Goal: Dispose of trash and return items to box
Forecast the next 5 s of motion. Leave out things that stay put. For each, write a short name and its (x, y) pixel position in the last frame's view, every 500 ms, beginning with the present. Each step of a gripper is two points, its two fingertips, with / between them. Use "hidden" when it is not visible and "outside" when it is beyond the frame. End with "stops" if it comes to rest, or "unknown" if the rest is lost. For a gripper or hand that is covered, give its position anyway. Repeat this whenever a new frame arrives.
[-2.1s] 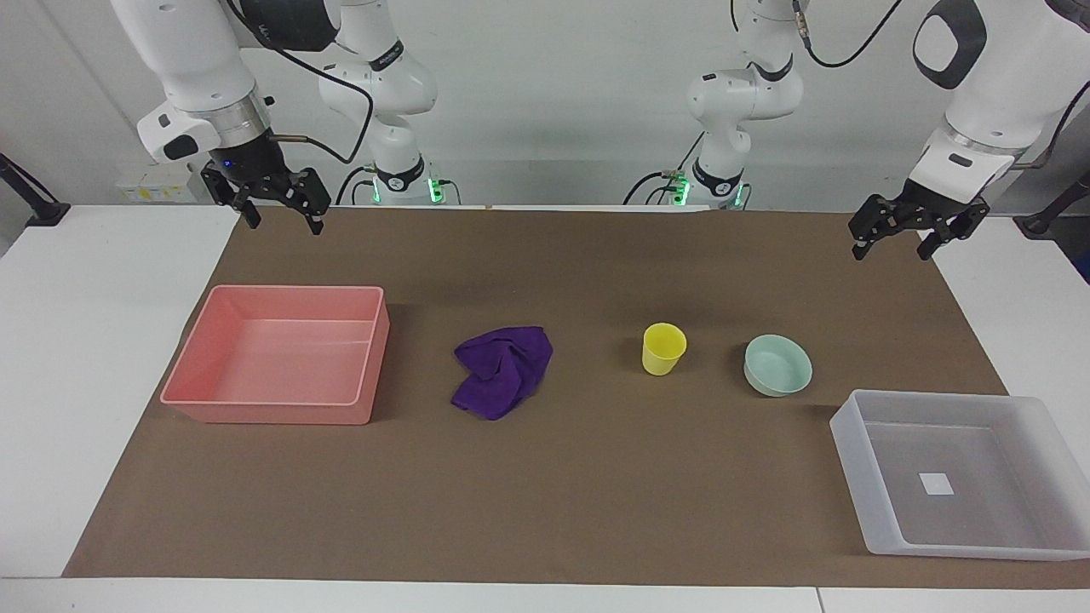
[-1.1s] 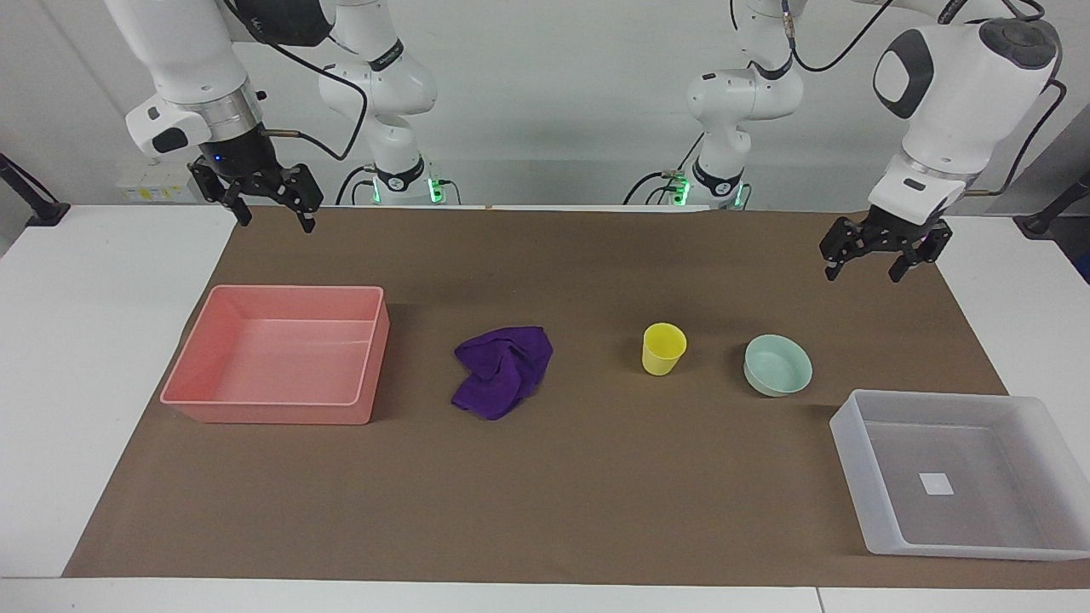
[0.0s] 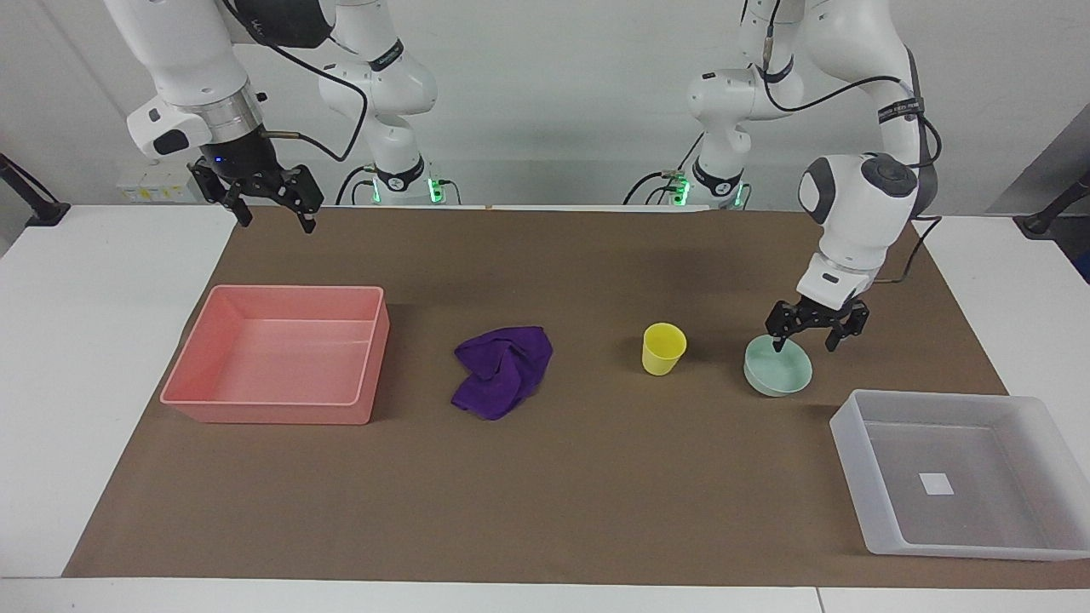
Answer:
mint green bowl: (778, 364) (778, 364) (778, 364) (773, 364) (773, 369) (810, 368) (889, 392) (979, 456) (960, 472) (950, 476) (938, 479)
robot's left gripper: (779, 350)/(827, 349) (783, 362)/(830, 360) (776, 370)/(822, 368) (790, 376)/(802, 375) (805, 372)/(806, 372) (879, 369)/(881, 369) (993, 399)/(995, 398) (1002, 455)/(1003, 455) (987, 466)/(988, 465) (966, 470)/(967, 470) (967, 471)/(998, 461)
robot's right gripper: (249, 222)/(308, 228) (249, 222)/(308, 228) (250, 222)/(309, 229) (250, 223)/(309, 229) (250, 223)/(309, 229) (250, 223)/(309, 229) (251, 223)/(310, 230) (251, 224)/(310, 230) (252, 224)/(311, 230) (282, 239)/(341, 243) (379, 302)/(435, 304)

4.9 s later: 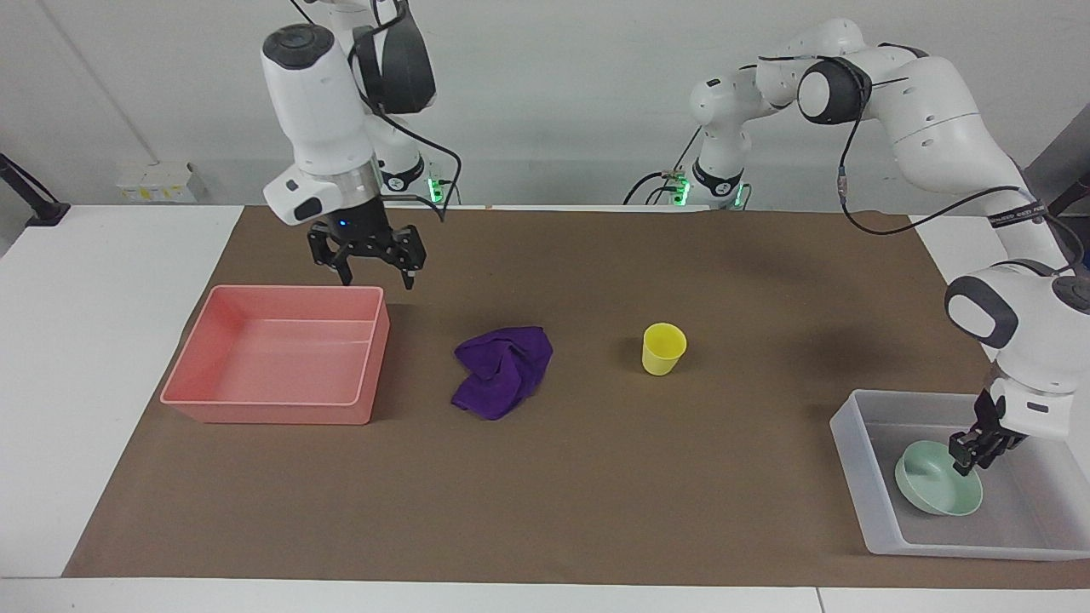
yellow cup: (663, 349) (663, 349) (663, 349) (663, 349) (663, 349) (663, 349) (664, 353) (690, 358) (766, 374) (887, 393) (961, 431)
purple cloth: (502, 370) (502, 370) (502, 370) (502, 370) (501, 370) (499, 371) (488, 330) (453, 297) (395, 287) (320, 291) (291, 327)
robot's left gripper: (964, 472)/(983, 465) (970, 438)/(1024, 424) (874, 371)/(930, 365) (757, 361)/(812, 364) (693, 350)/(744, 357) (668, 353)/(717, 361) (672, 365)/(690, 367) (700, 365)/(703, 365) (816, 383)/(819, 383) (962, 400)/(965, 399) (995, 433)/(998, 432)
robot's right gripper: (351, 283)/(408, 286) (448, 341)/(501, 338) (477, 359)/(525, 353) (477, 370)/(523, 362) (493, 371)/(507, 368) (494, 355)/(496, 354) (484, 316)/(486, 316) (451, 272)/(453, 272) (361, 257)/(363, 258) (266, 268)/(269, 268) (265, 310)/(267, 310)

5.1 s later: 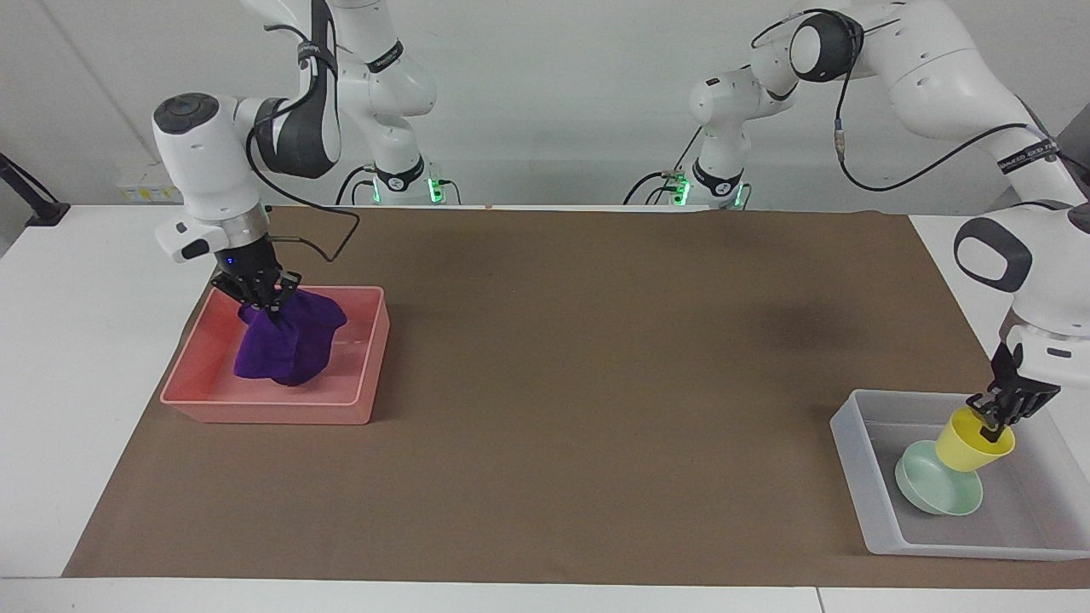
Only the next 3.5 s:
yellow cup: (972, 439) (945, 456) stops
purple cloth: (288, 335) (306, 359) stops
robot's left gripper: (990, 439)/(992, 438) (963, 455)/(966, 454) (963, 455)/(967, 453) (958, 456)/(995, 443) (911, 406)/(965, 399) (855, 323)/(910, 320) (859, 276)/(916, 274) (865, 264)/(923, 261)
robot's right gripper: (272, 320)/(274, 320) (288, 344)/(290, 345) (292, 356)/(302, 357) (274, 346)/(322, 349) (299, 309)/(351, 316) (275, 249)/(334, 256) (265, 211)/(326, 218) (256, 215)/(318, 217)

